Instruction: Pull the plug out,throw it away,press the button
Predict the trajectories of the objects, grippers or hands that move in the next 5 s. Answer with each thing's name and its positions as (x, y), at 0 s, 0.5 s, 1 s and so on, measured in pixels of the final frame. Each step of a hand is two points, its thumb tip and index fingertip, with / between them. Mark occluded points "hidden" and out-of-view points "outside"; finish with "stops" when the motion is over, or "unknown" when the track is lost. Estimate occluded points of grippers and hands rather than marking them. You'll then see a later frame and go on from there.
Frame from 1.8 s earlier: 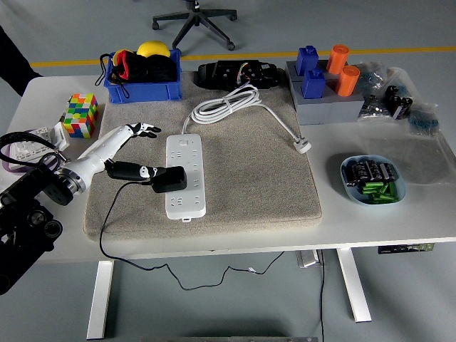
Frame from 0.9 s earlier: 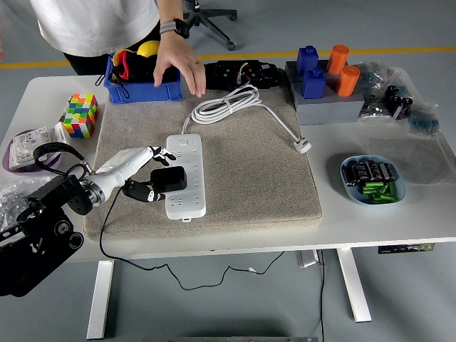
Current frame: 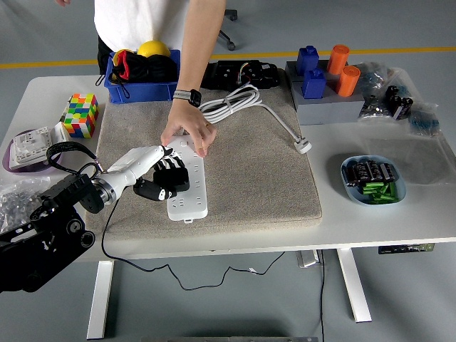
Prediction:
black power adapter plug: (171, 180) (173, 178) (172, 170) (156, 159) (140, 158) (132, 162) stops
white and black robot hand: (176, 194)/(185, 168) (178, 191)/(184, 166) (177, 183)/(180, 158) (162, 171)/(161, 148) (151, 166)/(151, 137) (155, 161)/(156, 124) (168, 146)/(172, 124) (176, 138)/(184, 138) (179, 135)/(189, 140) (177, 136)/(186, 141) (176, 138)/(184, 143)
human hand with watch on the right: (164, 145)/(202, 156) (163, 143)/(201, 156) (164, 140)/(201, 156) (167, 137)/(203, 153) (173, 135)/(204, 150) (179, 135)/(204, 148) stops
human hand on the left: (69, 2)/(63, 6) (77, 15)/(73, 19) (81, 20)/(78, 26) (82, 23)/(79, 29) (83, 28)/(79, 34) (84, 31)/(81, 37) (85, 32)/(83, 38) (84, 33)/(82, 39) (85, 35)/(83, 41) stops

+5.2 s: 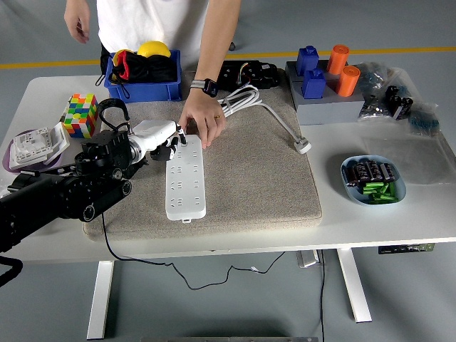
black power adapter plug: (130, 162) (130, 162) (130, 162) (130, 162) (130, 162) (130, 162) (130, 162) (130, 162) (130, 162) (132, 162) (145, 160)
white power strip: (185, 177) (185, 177) (185, 177) (185, 177) (185, 177) (185, 177) (185, 177) (185, 177) (188, 178) (201, 178) (219, 177)
white and black robot hand: (177, 139)/(185, 143) (178, 140)/(186, 145) (181, 125)/(190, 126) (160, 108)/(170, 93) (137, 107)/(128, 75) (134, 105)/(125, 75) (133, 103)/(123, 73) (127, 104)/(120, 77) (121, 109)/(112, 83) (111, 114)/(97, 88) (106, 114)/(91, 89)
human hand with watch on the right: (180, 134)/(204, 148) (180, 134)/(204, 148) (180, 134)/(204, 148) (179, 135)/(204, 148) (179, 135)/(204, 148) (179, 135)/(204, 148) (179, 135)/(204, 148) (179, 135)/(204, 149) (185, 135)/(209, 146) (199, 135)/(217, 140) (210, 134)/(219, 135)
human hand on the left: (87, 37)/(85, 43) (87, 37)/(85, 43) (86, 37)/(84, 43) (85, 38)/(83, 45) (59, 38)/(58, 45) (71, 47)/(69, 54) (82, 49)/(81, 56) (81, 49)/(80, 57) (93, 43)/(94, 56) (128, 73)/(123, 95) (163, 149)/(142, 175)

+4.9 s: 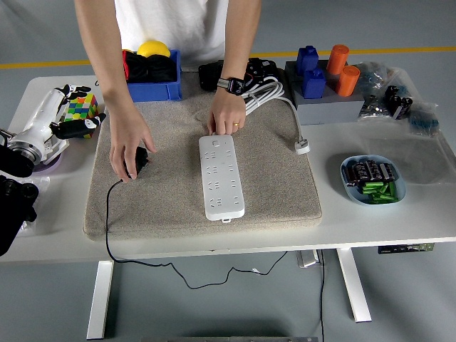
black power adapter plug: (135, 162) (185, 150) (162, 158) (164, 153) stops
white and black robot hand: (105, 115)/(90, 89) (107, 113)/(92, 88) (103, 113)/(89, 87) (103, 112)/(89, 86) (102, 114)/(88, 89) (103, 120)/(89, 96) (96, 121)/(82, 97) (88, 117)/(73, 94) (82, 114)/(67, 90) (85, 120)/(70, 97) (84, 120)/(69, 97)
human hand with watch on the right: (211, 134)/(221, 135) (206, 133)/(214, 135) (206, 133)/(215, 134) (193, 105)/(206, 110) (160, 20)/(169, 22) outside outside outside outside outside outside
human hand on the left: (154, 151)/(134, 178) (202, 142)/(175, 164) (180, 150)/(162, 171) (176, 128)/(157, 149) outside outside outside outside outside outside outside

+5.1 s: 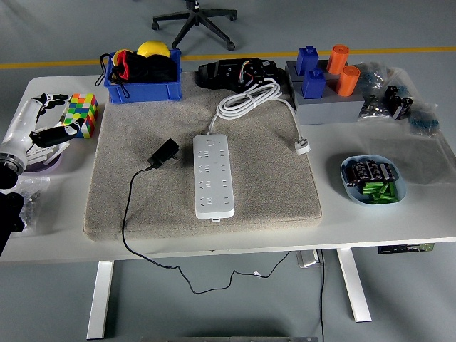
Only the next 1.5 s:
white and black robot hand: (83, 120)/(68, 97) (85, 121)/(71, 98) (88, 123)/(75, 100) (88, 125)/(74, 104)

